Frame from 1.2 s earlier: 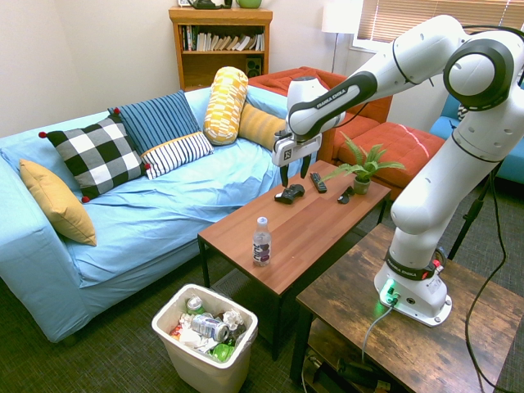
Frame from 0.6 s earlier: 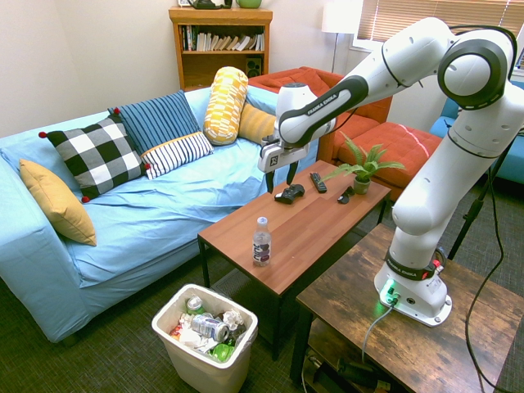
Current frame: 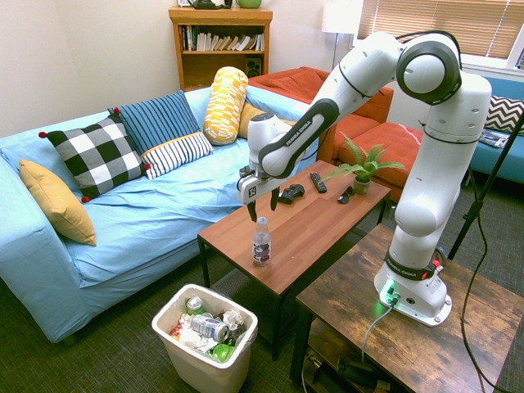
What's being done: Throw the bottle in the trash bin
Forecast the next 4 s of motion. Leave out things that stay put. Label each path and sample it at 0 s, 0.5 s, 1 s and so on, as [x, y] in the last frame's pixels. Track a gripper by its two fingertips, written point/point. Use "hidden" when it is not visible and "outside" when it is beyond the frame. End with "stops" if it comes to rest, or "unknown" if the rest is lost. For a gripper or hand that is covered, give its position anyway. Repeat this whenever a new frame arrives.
clear plastic water bottle: [262, 243] [262, 243] [262, 243] [263, 242] [252, 235] [221, 262] [192, 293] [193, 303] [197, 316]
robot gripper: [255, 222]/[273, 210] [253, 231]/[272, 219] [254, 233]/[271, 222] [260, 231]/[269, 225] [248, 225]/[257, 220] [217, 255]/[226, 248] [186, 287]/[195, 279] [184, 298]/[196, 288] [182, 300]/[202, 283]

